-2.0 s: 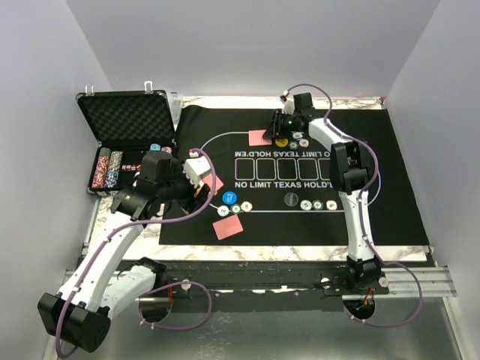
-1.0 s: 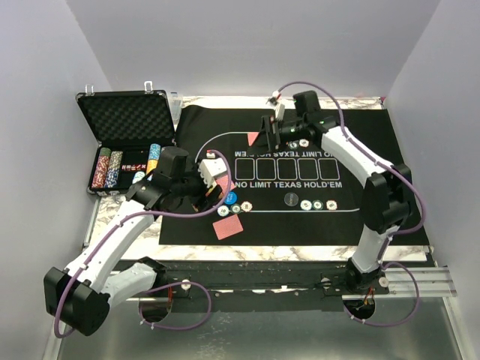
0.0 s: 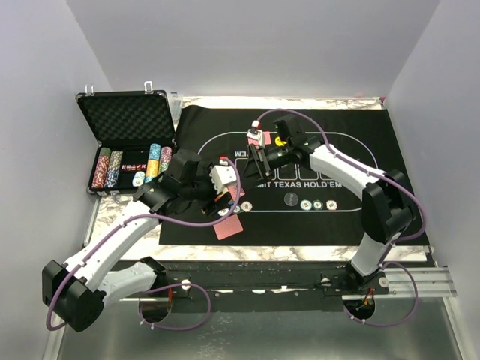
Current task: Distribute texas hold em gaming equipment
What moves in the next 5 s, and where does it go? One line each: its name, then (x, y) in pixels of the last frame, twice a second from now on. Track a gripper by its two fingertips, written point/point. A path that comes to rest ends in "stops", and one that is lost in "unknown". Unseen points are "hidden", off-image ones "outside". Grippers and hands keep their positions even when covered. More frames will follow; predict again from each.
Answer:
red-backed playing card: (233, 191) (233, 192) (234, 192) (236, 191) (240, 188) (245, 188) (259, 188) (281, 205) (289, 213) (295, 219) (295, 220)
right gripper: (241, 178)/(246, 185) (240, 182)/(244, 187) (240, 184)/(243, 188) (241, 184)/(244, 188) (244, 186)/(245, 187) (249, 186)/(250, 188) (265, 186)/(265, 187) (288, 203)/(289, 205) (295, 211)/(297, 213) (300, 217)/(306, 219) (277, 190)/(285, 194)

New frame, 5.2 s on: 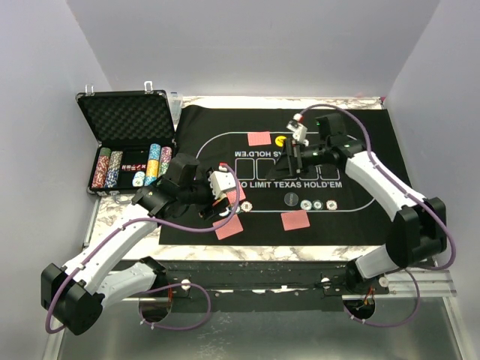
deck of red-backed cards: (231, 196) (232, 198) (232, 198) (231, 197) (223, 192) (214, 187) (209, 185) (209, 187) (211, 192) (221, 203) (224, 203)
red-backed playing card: (233, 195) (235, 197) (235, 196) (240, 192) (238, 201) (237, 211) (234, 220) (230, 227) stops
red-backed playing card: hidden hidden hidden (231, 197) (223, 192) (215, 186) (210, 184) (209, 186) (212, 191) (222, 202) (225, 202)
left gripper: (229, 202)/(227, 196) (230, 204)/(228, 197) (229, 205)/(227, 198) (229, 204)/(227, 197) (221, 199)/(219, 192) (214, 194)/(212, 187) (209, 191)/(207, 185) (208, 194)/(206, 187) (210, 198)/(208, 191) (220, 209)/(217, 202) (222, 209)/(220, 202)
right gripper: (265, 176)/(272, 181) (241, 182)/(246, 190) (240, 187)/(243, 192) (244, 189)/(245, 191) (243, 198)/(244, 199) (242, 207)/(243, 208) (240, 215)/(241, 216) (235, 221)/(237, 222) (239, 209)/(246, 215) (235, 181)/(241, 189) (232, 190)/(237, 198)

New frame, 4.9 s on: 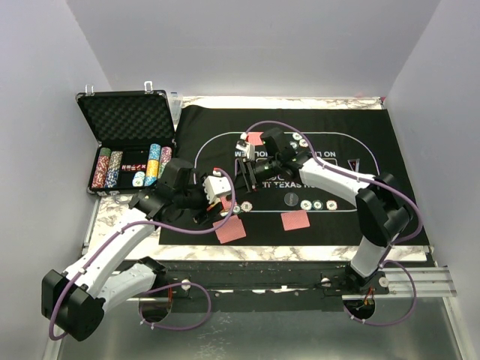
red-backed playing card: (224, 202) (227, 202) (228, 200) (229, 197) (231, 195) (233, 193) (232, 193) (229, 194) (231, 192) (234, 187) (245, 164)
right gripper: (232, 190)/(237, 198) (235, 192)/(239, 197) (232, 188)/(238, 196) (230, 187)/(235, 194) (232, 191)/(235, 195) (235, 195)/(236, 196) (234, 194)/(236, 197) (231, 191)/(235, 197) (233, 192)/(235, 195) (239, 189)/(240, 191) (250, 166)/(251, 168)

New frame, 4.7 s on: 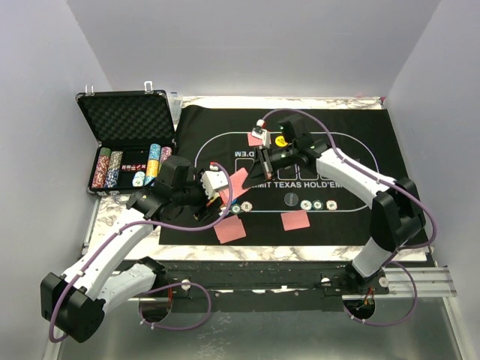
red-backed playing card: (235, 184) (251, 150) (256, 139) stops
right gripper: (242, 187)/(243, 188) (256, 152)/(257, 154) (257, 141)/(257, 143) (257, 138)/(259, 140) (261, 129)/(264, 134) (254, 139)/(259, 146) (238, 171)/(244, 178) (233, 181)/(238, 189) (235, 181)/(241, 189) (238, 181)/(244, 188) (234, 182)/(239, 188)

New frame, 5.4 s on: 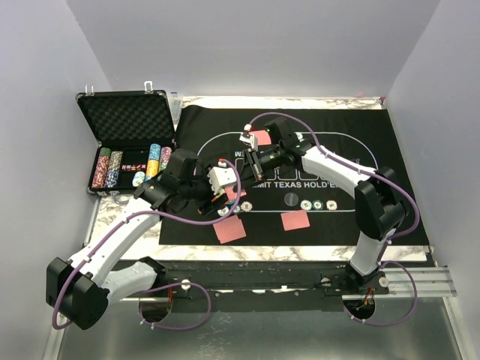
red-backed playing card: (233, 191) (244, 187) (262, 185) (286, 216) (291, 221) stops
right gripper: (237, 186)/(239, 189) (247, 187)/(248, 188) (267, 185)/(268, 187) (287, 215)/(288, 217) (294, 219)/(297, 221) (291, 204)/(300, 208) (269, 181)/(275, 187) (242, 183)/(248, 189) (232, 186)/(237, 193) (234, 186)/(239, 192) (233, 181)/(239, 189)

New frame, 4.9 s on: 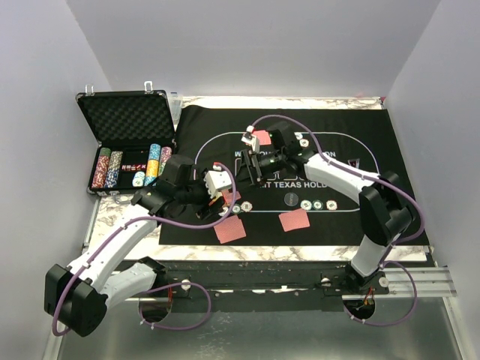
deck of red-backed cards: (225, 196) (223, 194) (223, 192) (222, 189) (219, 187) (214, 187) (204, 187) (197, 189) stops
red-backed playing card: (229, 194) (229, 191) (229, 190) (231, 187) (237, 181) (243, 168) (251, 142) hidden hidden hidden hidden
left gripper: (223, 202)/(221, 195) (222, 200)/(220, 193) (222, 198)/(220, 192) (221, 196)/(219, 189) (219, 194)/(217, 187) (214, 194)/(212, 187) (204, 194)/(202, 187) (198, 195)/(196, 189) stops
right gripper: (233, 180)/(239, 188) (232, 184)/(236, 190) (233, 179)/(238, 186) (231, 186)/(234, 189) (237, 182)/(237, 184) (246, 170)/(247, 172) (251, 146)/(253, 147) (243, 155)/(245, 156) (241, 170)/(244, 171) (233, 175)/(248, 183) (226, 167)/(247, 182)

